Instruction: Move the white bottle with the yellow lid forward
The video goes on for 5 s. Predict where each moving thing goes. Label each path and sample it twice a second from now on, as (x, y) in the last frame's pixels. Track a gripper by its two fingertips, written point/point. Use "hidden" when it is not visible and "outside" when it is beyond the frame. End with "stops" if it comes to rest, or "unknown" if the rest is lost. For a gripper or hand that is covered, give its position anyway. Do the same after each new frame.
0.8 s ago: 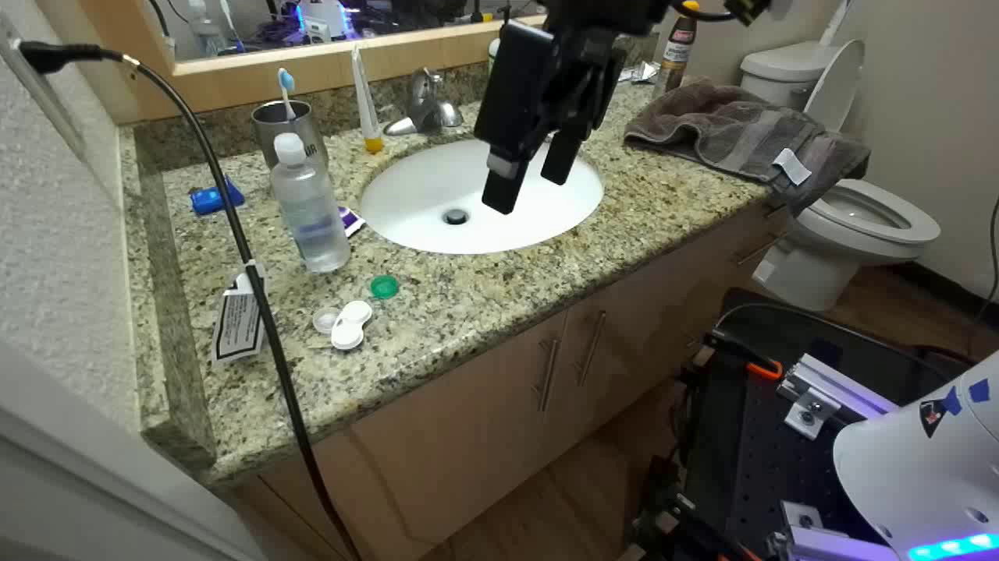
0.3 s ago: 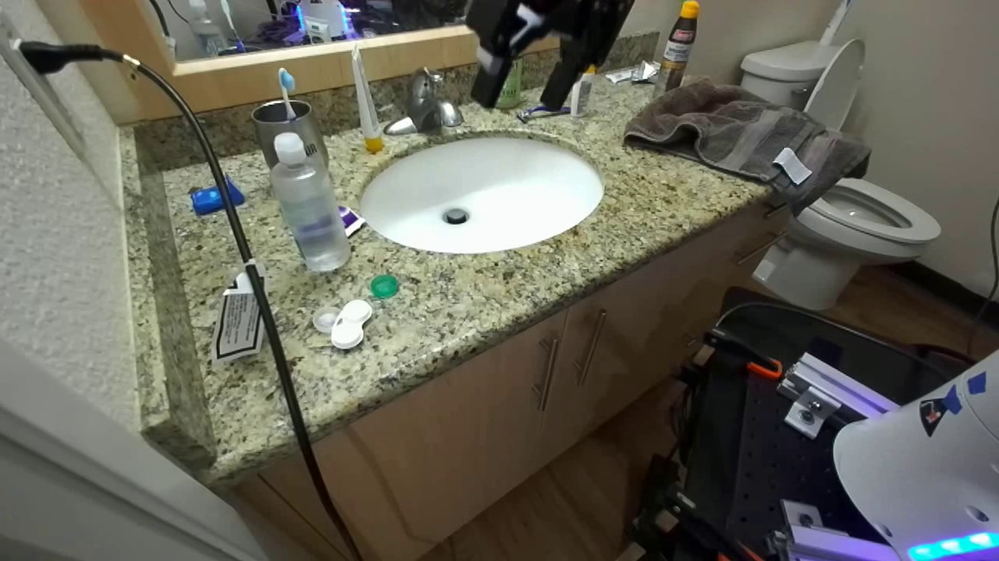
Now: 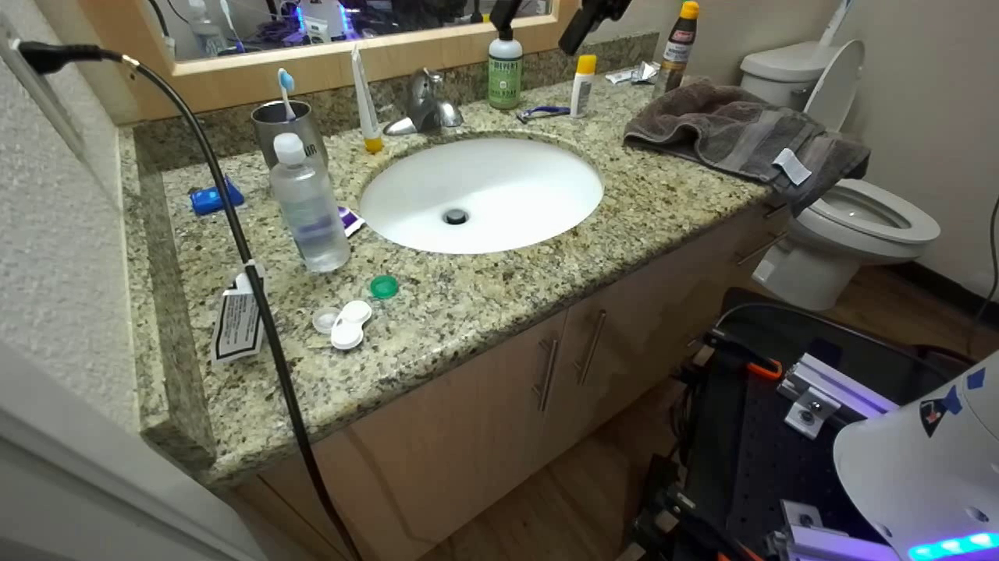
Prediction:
gripper: (563, 47)/(503, 27) (567, 42)/(505, 21) (557, 26)/outside (572, 10)/outside (610, 9)/outside (615, 6)/outside (611, 47)/(586, 20) (606, 57)/(585, 30) (597, 70)/(578, 43) stops

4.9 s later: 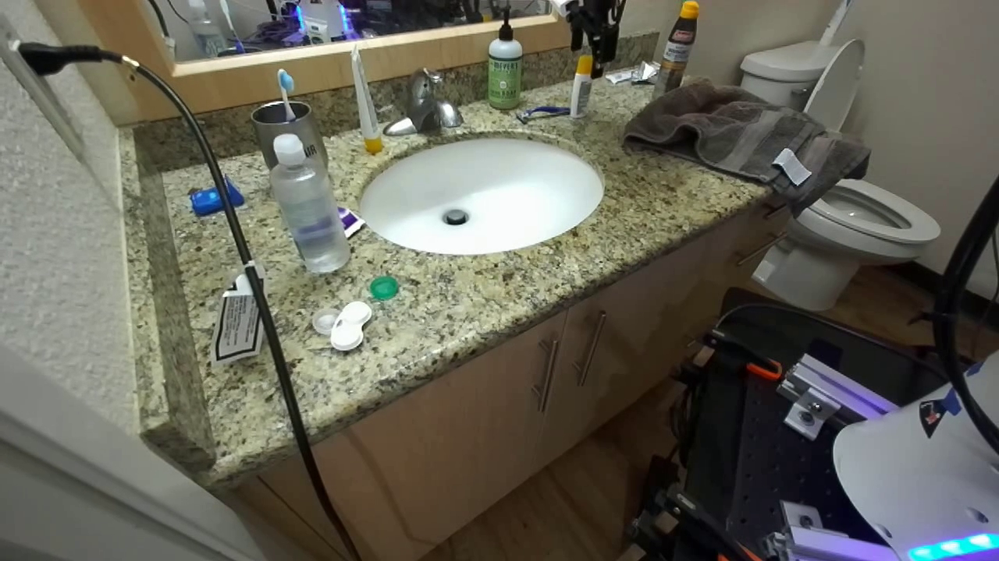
white bottle with yellow lid: (582, 86) (581, 86) (580, 84) (595, 70) (648, 58) (688, 81) (681, 114) (683, 139) (686, 139) (669, 150) (655, 163)
gripper: (596, 75)/(576, 49) (592, 75)/(578, 57) (587, 72)/(582, 65) (594, 49)/(587, 43) (657, 33)/(646, 30) (699, 60)/(686, 59) (696, 69)/(682, 68) (681, 130)/(666, 131) (713, 109)/(698, 106) (680, 132)/(665, 128) (667, 145)/(652, 141)

